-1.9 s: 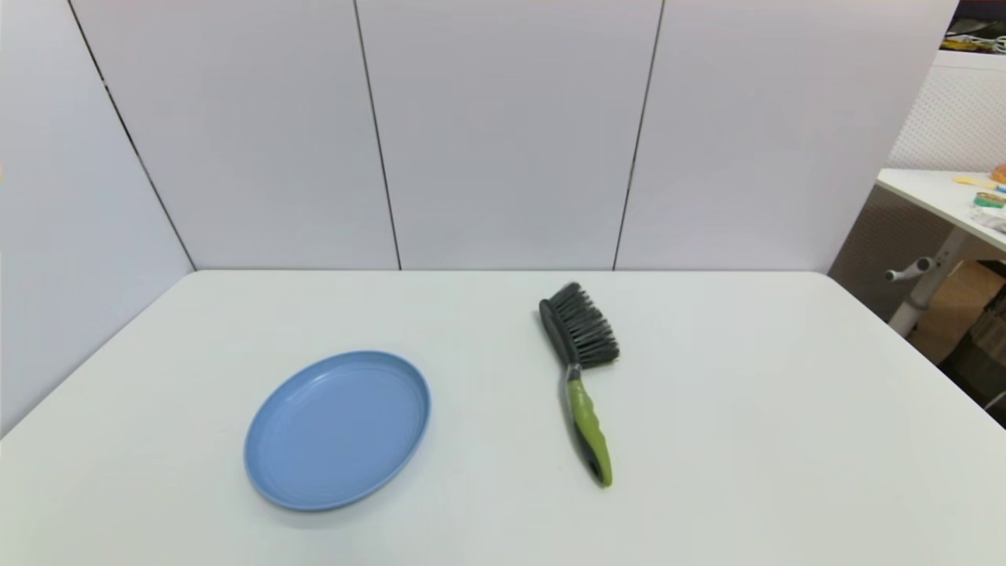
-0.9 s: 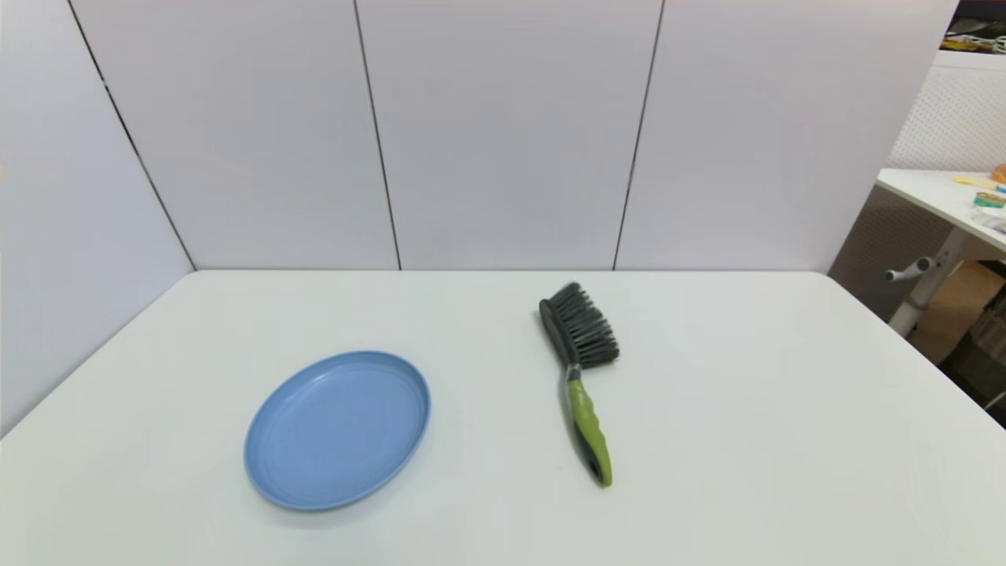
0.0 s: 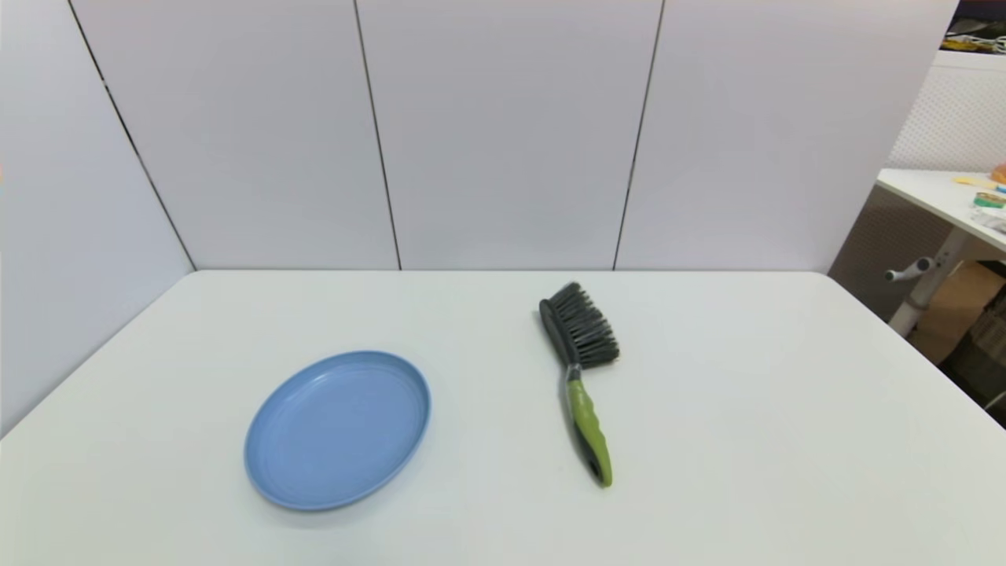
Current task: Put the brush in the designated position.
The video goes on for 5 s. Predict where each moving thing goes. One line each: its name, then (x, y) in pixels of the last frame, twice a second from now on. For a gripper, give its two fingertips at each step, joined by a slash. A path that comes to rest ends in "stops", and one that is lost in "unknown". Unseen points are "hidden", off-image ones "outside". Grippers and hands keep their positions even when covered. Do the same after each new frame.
robot's left gripper: outside outside/(86, 506) (186, 292)/(268, 350) (385, 277)/(469, 331) (467, 285)/(559, 334) (497, 309)/(588, 340) (518, 314)/(602, 336) (535, 354)/(618, 371) (534, 362)/(614, 375) stops

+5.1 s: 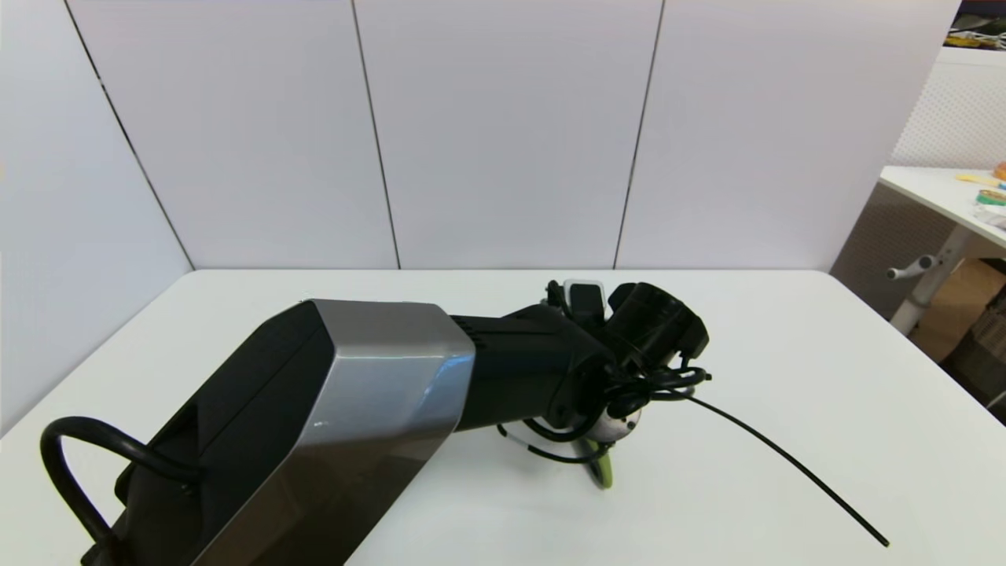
green-handled brush with dark bristles: (580, 374) (580, 374) (580, 373) (579, 370) (578, 367) (555, 346) (488, 291) (434, 262) (400, 255) (354, 241) (367, 250)
robot's left gripper: (541, 361)/(617, 369) (538, 359)/(613, 367) (538, 360)/(613, 367) (553, 365)/(598, 369) (573, 363)/(584, 364) (571, 342)/(583, 343) (491, 280)/(502, 279) (430, 258)/(440, 257) (394, 252)/(405, 253) (340, 226)/(348, 233) (364, 243)/(368, 252)

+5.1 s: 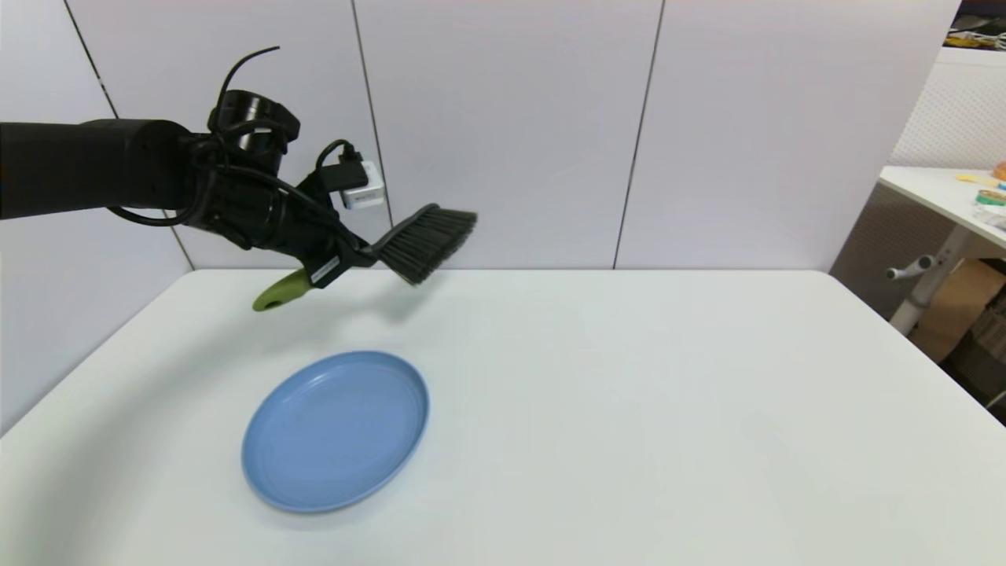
green-handled brush with dark bristles: (374, 255) (359, 274) (341, 307) (348, 304) (362, 308) (370, 293) (377, 285) (385, 301) (387, 307) stops
robot's left gripper: (367, 246)/(371, 255) (355, 266)/(355, 276) (331, 295)/(328, 305) (341, 296)/(338, 306) (350, 300)/(348, 310) (359, 286)/(357, 295) (371, 279)/(370, 289) (375, 293)/(374, 302) (376, 298)/(375, 307) (377, 302)/(376, 310) (378, 296)/(375, 319)

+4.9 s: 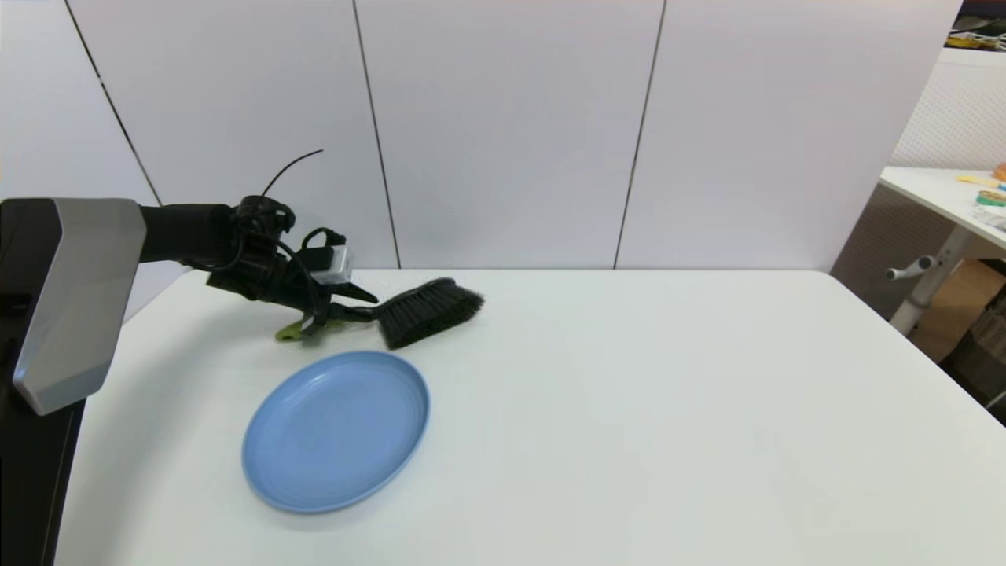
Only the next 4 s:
robot's left gripper: (378, 301)/(376, 314) (378, 281)/(372, 322) (331, 193)/(334, 254) (141, 159)/(187, 244) outside outside outside outside outside

